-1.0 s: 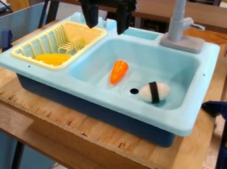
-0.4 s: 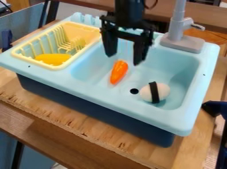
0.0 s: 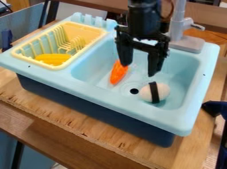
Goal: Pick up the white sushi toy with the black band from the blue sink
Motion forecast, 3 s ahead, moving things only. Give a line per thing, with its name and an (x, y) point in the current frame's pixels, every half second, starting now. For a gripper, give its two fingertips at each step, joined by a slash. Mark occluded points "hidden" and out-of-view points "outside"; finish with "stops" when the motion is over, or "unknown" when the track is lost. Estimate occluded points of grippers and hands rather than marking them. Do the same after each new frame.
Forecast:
white sushi toy with black band: (155, 92) (155, 92) (154, 92) (153, 83) (151, 71) (144, 75) (137, 79)
black robot gripper: (126, 66)/(152, 76) (134, 79)/(158, 89) (137, 89)/(162, 98) (139, 89)/(162, 96) (140, 78)/(157, 84) (133, 81)/(150, 86) (127, 84)/(144, 89)

